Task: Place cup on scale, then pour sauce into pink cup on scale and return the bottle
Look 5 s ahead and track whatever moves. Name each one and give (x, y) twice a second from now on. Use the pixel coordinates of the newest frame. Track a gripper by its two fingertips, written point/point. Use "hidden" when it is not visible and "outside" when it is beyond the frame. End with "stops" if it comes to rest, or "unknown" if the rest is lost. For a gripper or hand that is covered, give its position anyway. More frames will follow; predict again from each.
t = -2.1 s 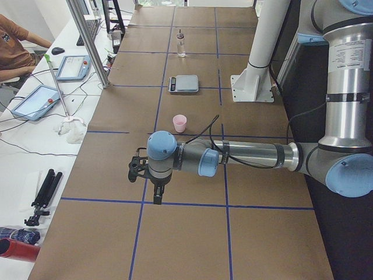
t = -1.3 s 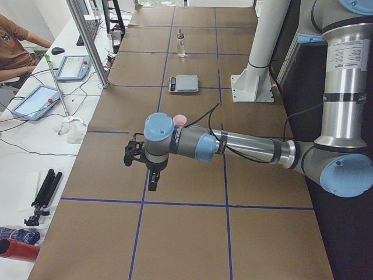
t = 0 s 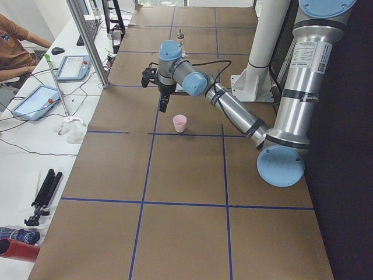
pink cup: (180, 123) (180, 123) (180, 123) (180, 123) (180, 123) (180, 123) (181, 123) (182, 114) (183, 99) (183, 82) (184, 70)
robot's left gripper: (165, 113)/(169, 98) (168, 126)/(170, 113) (174, 129)/(174, 116) (178, 132)/(179, 119) (180, 134)/(180, 123) (181, 134)/(181, 125) (182, 130)/(182, 126) (184, 123)/(184, 123) (184, 101)/(184, 101) (185, 79)/(185, 79) (187, 72)/(186, 72)

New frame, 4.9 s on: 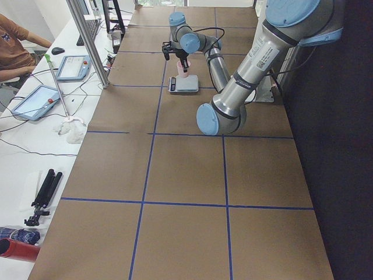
robot's left gripper: (186, 72)/(186, 72) (189, 73)/(189, 73) (191, 75)/(191, 75) (190, 76)/(190, 76) (189, 77)/(189, 76) stops
robot's right gripper: outside outside (193, 2)/outside (194, 3)/(195, 0) (196, 3)/(197, 0) (198, 8)/(200, 4) (200, 10)/(201, 6) (200, 12)/(201, 7) (200, 13)/(201, 8) (201, 14)/(201, 9) (201, 17)/(202, 12)

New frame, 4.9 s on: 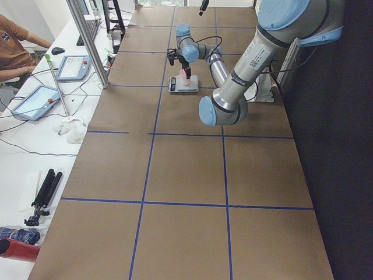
robot's left gripper: (189, 79)/(185, 70) (188, 78)/(185, 68) (185, 77)/(183, 67) (182, 81)/(181, 70) (176, 91)/(177, 80) (170, 99)/(172, 88) (164, 107)/(167, 97) stops
robot's right gripper: (201, 15)/(202, 11) (202, 27)/(202, 21) (200, 37)/(200, 31) (197, 39)/(196, 32) (193, 43)/(193, 36) (192, 47)/(192, 40) (188, 47)/(187, 40) (184, 49)/(184, 41) (183, 50)/(183, 42) (181, 51)/(181, 44) (178, 51)/(179, 44)

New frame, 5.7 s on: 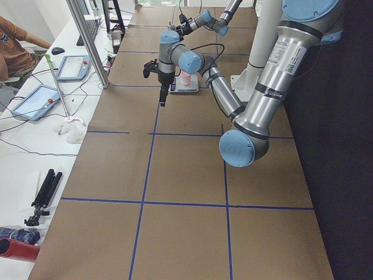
clear glass sauce bottle: (174, 37) (172, 32) (171, 29) (171, 28) (174, 35) (179, 41) (180, 46) (181, 51) stops
robot's left gripper: (163, 107)/(166, 96) (158, 108)/(163, 97) (148, 116)/(157, 106) (135, 136)/(148, 125) (134, 175)/(146, 158) (141, 193)/(151, 175) (137, 195)/(147, 177) stops
robot's right gripper: (172, 43)/(171, 37) (169, 33)/(167, 27) (167, 36)/(165, 27) (170, 43)/(167, 34) (172, 44)/(169, 35) (176, 49)/(174, 40) (178, 55)/(177, 45) (178, 56)/(177, 47) (177, 54)/(176, 46) stops

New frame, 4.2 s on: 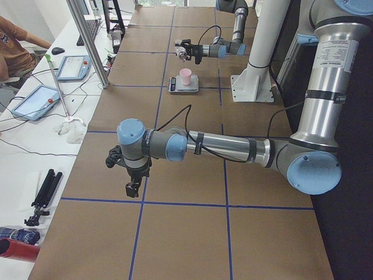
robot's left gripper: (137, 195)/(147, 177) (136, 195)/(147, 177) (136, 195)/(147, 177) (136, 195)/(147, 177) (136, 196)/(146, 178) (135, 195)/(146, 177) (134, 194)/(145, 176) (133, 193)/(144, 175) (133, 193)/(144, 175) (131, 192)/(142, 174) (127, 189)/(138, 171)

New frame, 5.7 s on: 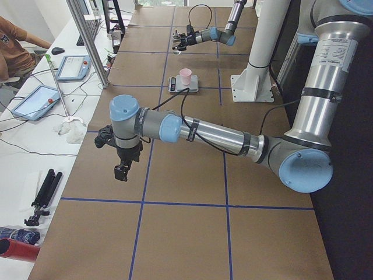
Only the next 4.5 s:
robot's right gripper: (174, 49)/(173, 42) (173, 46)/(174, 41) (173, 47)/(174, 42) (174, 48)/(174, 43) (174, 48)/(175, 43) (174, 48)/(175, 42) (176, 47)/(177, 40) (181, 47)/(181, 40) (188, 46)/(189, 38) (198, 39)/(199, 29)

